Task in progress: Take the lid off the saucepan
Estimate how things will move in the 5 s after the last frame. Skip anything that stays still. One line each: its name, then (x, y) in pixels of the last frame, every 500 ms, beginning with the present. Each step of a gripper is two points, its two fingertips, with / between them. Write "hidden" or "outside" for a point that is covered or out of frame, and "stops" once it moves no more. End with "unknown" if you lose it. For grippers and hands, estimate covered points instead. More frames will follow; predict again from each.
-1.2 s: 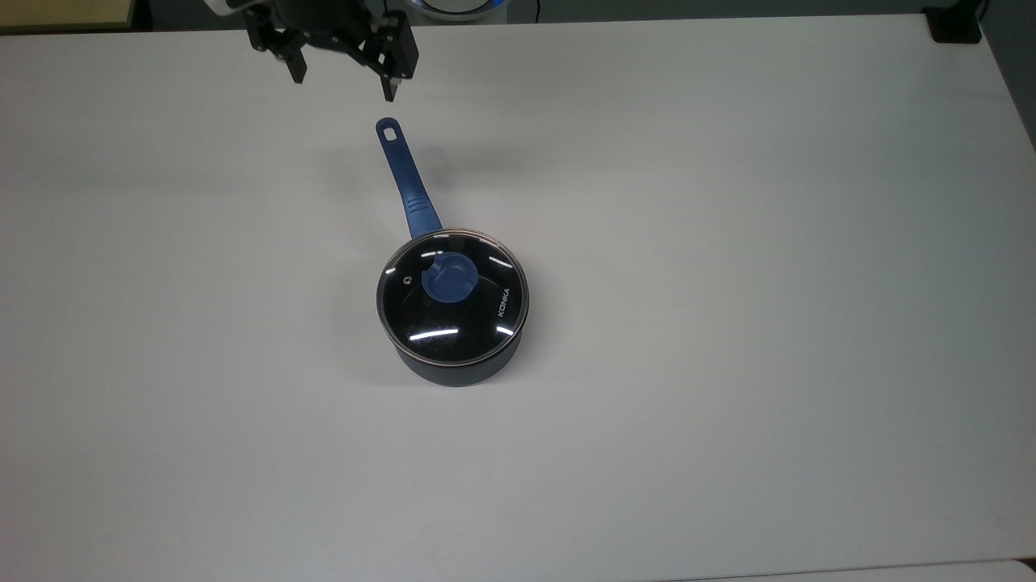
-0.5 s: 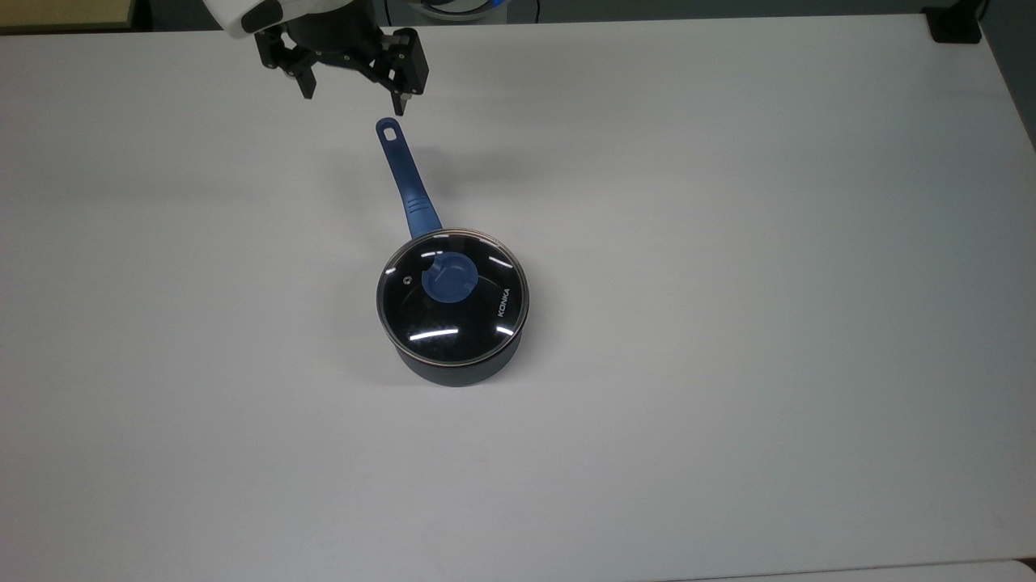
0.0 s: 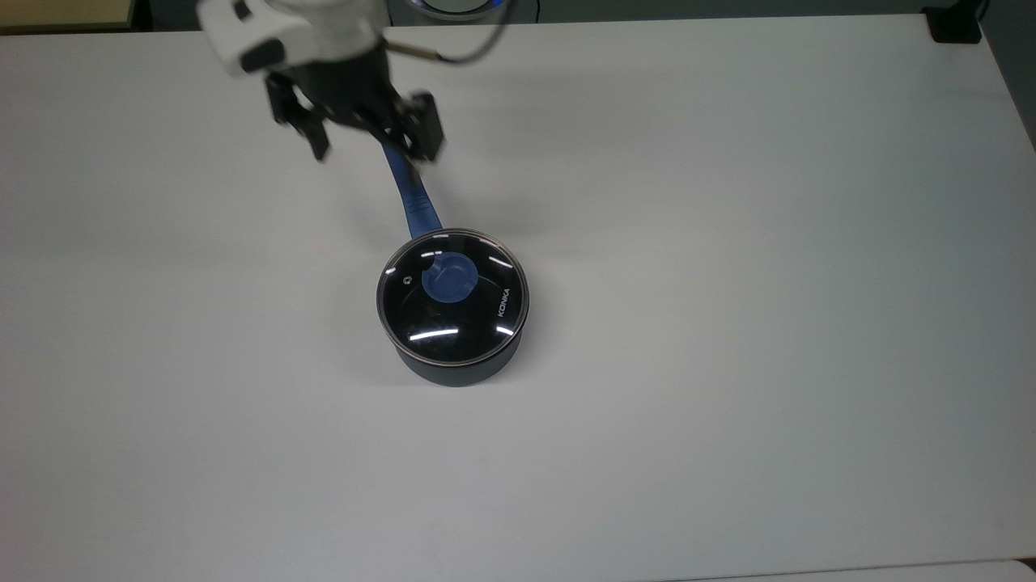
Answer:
glass lid with blue knob: (452, 294) (452, 294) (452, 294) (451, 295) (447, 296) (443, 297) (456, 272) (586, 228) (706, 200) (709, 232) (705, 240)
gripper: (329, 158)/(412, 181) (404, 235)/(479, 264) (415, 249)/(486, 281) (424, 258)/(482, 290) (429, 265)/(472, 289) (424, 266)/(468, 290) (421, 237)/(468, 261) (582, 196)/(636, 210) (703, 172)/(751, 178) (698, 214)/(742, 221) (688, 217)/(742, 227)

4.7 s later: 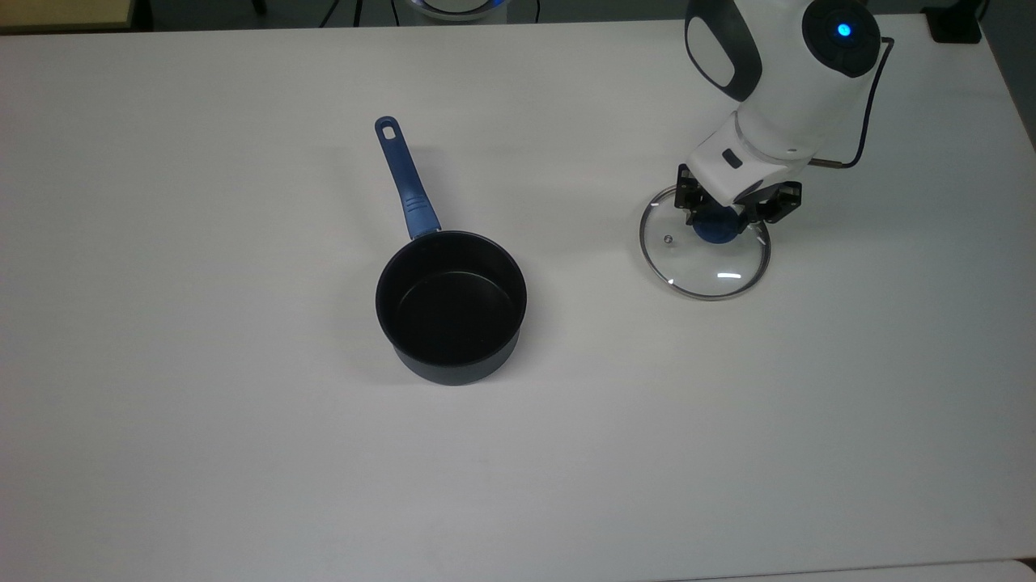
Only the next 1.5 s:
gripper: (698, 216)/(741, 224) (679, 216)/(745, 229) (663, 174)/(739, 188) (461, 88)/(548, 103)

